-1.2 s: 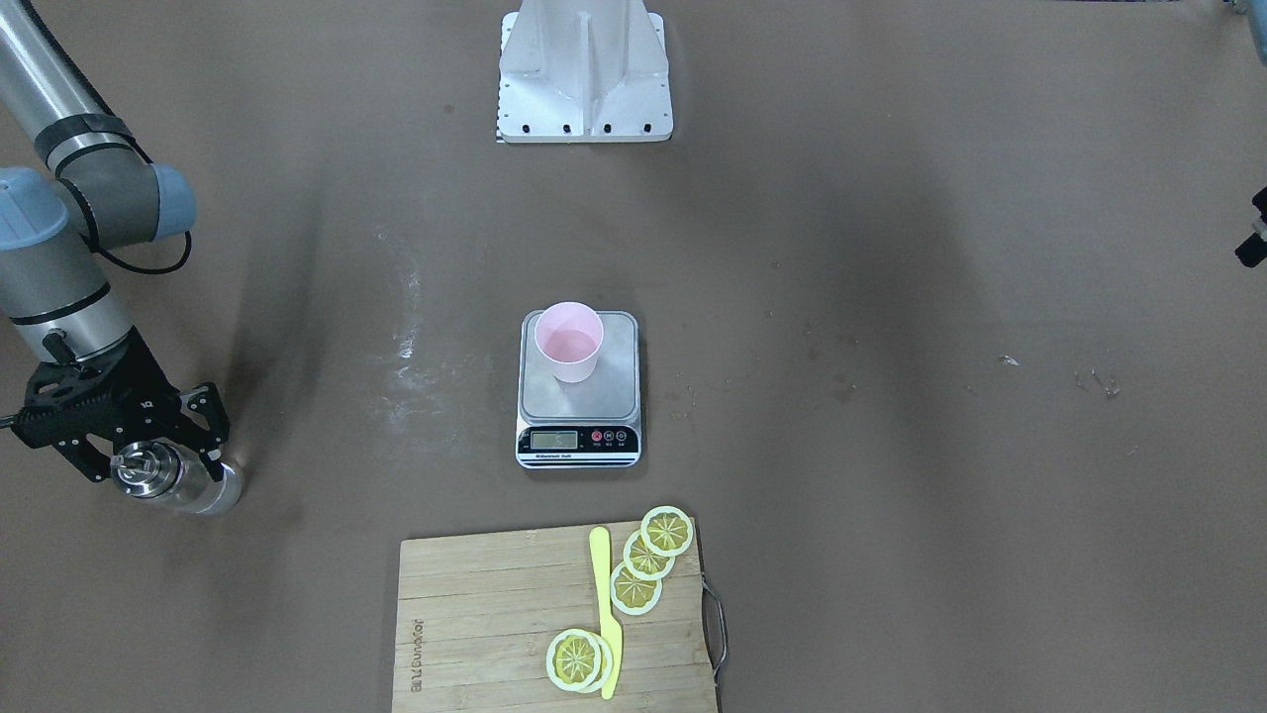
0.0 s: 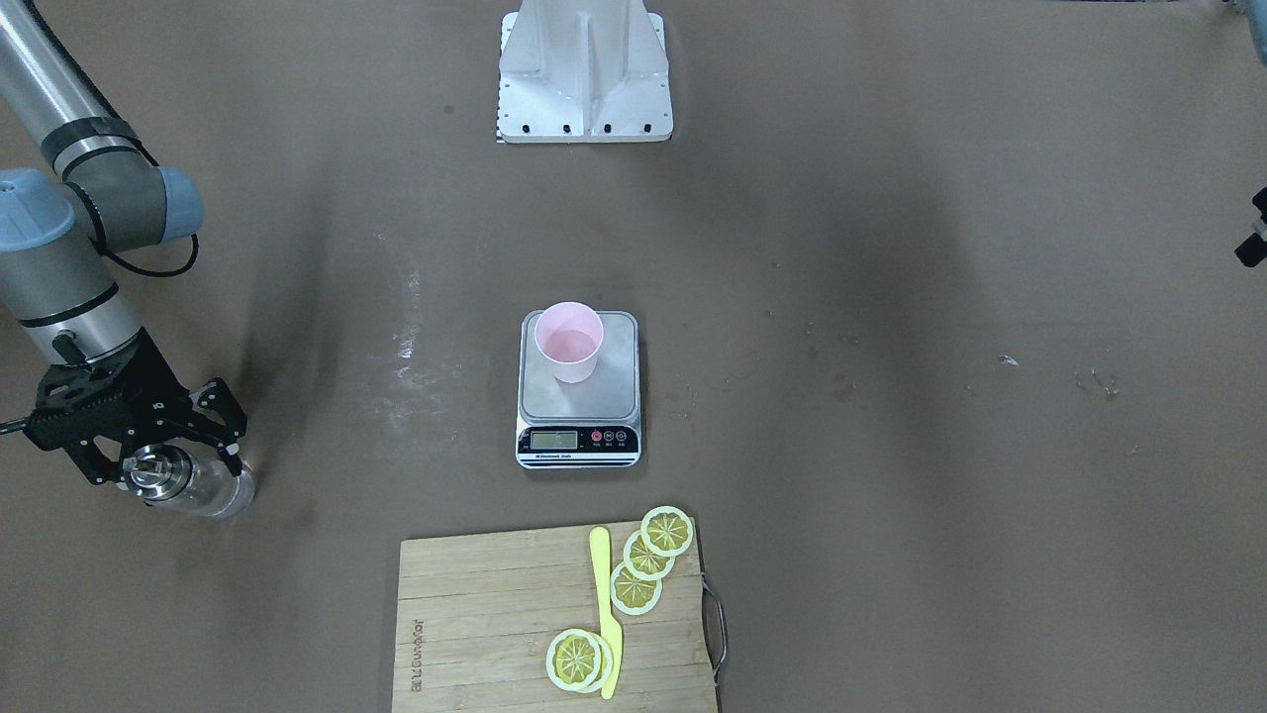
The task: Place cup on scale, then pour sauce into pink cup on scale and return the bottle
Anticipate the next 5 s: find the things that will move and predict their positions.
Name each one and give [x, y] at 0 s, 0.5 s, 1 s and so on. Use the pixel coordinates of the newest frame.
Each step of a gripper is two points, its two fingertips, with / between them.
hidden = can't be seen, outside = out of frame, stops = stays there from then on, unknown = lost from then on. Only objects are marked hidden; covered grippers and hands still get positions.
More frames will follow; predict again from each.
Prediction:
robot's left gripper: outside/[1245, 262] outside/[1245, 262] outside/[1245, 263] outside/[1245, 263] outside/[1246, 261] outside outside outside outside outside outside
robot's right gripper: [232, 477]/[164, 501] [237, 469]/[150, 499] [221, 444]/[136, 474] [187, 395]/[101, 423] [135, 332]/[48, 356] [49, 333]/outside outside outside outside outside outside

